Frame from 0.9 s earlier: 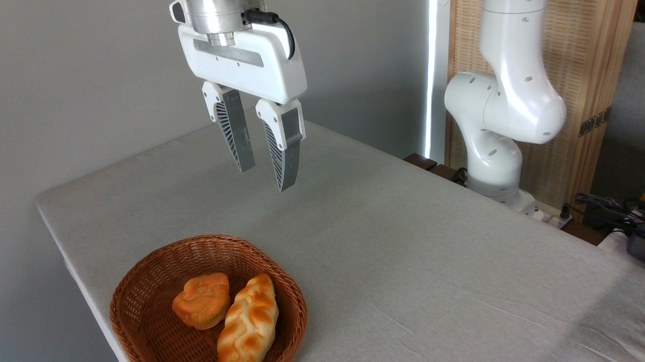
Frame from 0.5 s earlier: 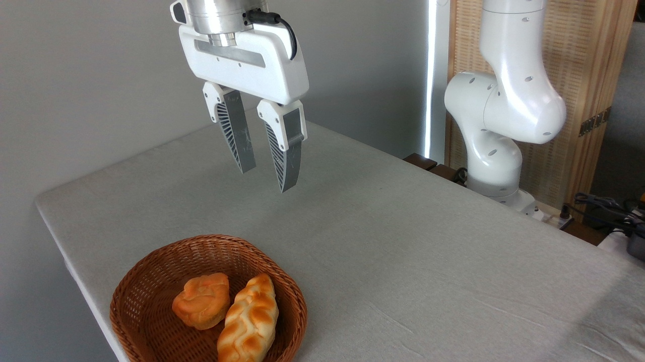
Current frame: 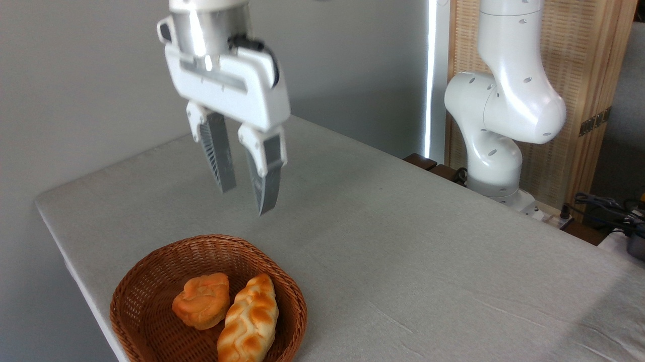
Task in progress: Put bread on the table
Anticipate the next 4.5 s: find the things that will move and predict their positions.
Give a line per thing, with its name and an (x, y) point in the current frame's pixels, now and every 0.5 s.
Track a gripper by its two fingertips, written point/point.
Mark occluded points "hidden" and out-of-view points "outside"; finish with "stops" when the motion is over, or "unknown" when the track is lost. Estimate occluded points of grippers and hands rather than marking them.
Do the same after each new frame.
round orange muffin-shaped bread: (202, 301) (202, 301) (202, 301) (202, 302) (203, 302) (218, 236) (285, 218) (319, 237) stops
robot gripper: (229, 190)/(267, 212) (197, 240)/(226, 267) (190, 262)/(207, 293) (197, 279)/(205, 313) (199, 291)/(202, 308) (212, 226)/(218, 237) (279, 208)/(284, 219) (306, 232)/(311, 243) (262, 198)/(282, 220) (219, 156)/(247, 181)

